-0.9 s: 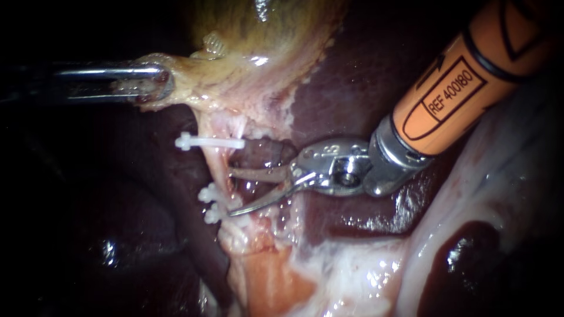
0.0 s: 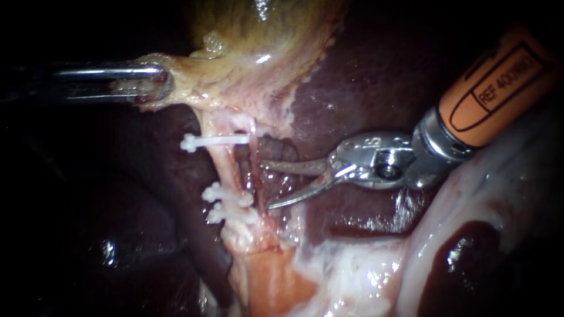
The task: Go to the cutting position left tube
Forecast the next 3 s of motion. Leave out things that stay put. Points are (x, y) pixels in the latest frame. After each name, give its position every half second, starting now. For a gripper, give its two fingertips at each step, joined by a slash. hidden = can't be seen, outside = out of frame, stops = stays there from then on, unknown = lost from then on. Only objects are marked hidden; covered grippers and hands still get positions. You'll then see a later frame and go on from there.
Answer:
right gripper: (262, 164)/(269, 207) (252, 164)/(257, 207) (243, 165)/(244, 208) (231, 159)/(227, 198) (204, 158)/(187, 191) (167, 169)/(169, 209) (155, 173)/(161, 215)

